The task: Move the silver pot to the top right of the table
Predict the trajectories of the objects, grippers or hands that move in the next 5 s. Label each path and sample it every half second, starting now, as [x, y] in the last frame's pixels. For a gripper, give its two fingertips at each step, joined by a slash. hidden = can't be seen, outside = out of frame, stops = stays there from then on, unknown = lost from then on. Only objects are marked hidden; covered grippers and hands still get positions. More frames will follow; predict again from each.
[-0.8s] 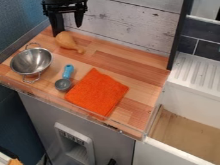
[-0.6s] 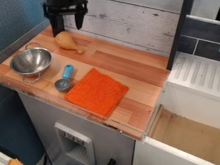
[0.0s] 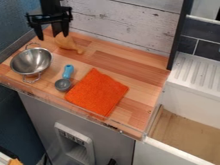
silver pot: [31, 62] [31, 62] [31, 62] [32, 62] [34, 59] [37, 57] [34, 51] [42, 42] [83, 45] [125, 52] [137, 57]
black robot gripper: [42, 40]/[66, 37] [18, 48]/[44, 44] [2, 58]/[27, 54] [2, 66]/[25, 62] [10, 68]/[22, 66] [15, 66]/[22, 65] [12, 54]/[18, 53] [20, 43]/[25, 41] [60, 45]/[65, 43] [104, 51]/[109, 50] [117, 56]/[122, 55]

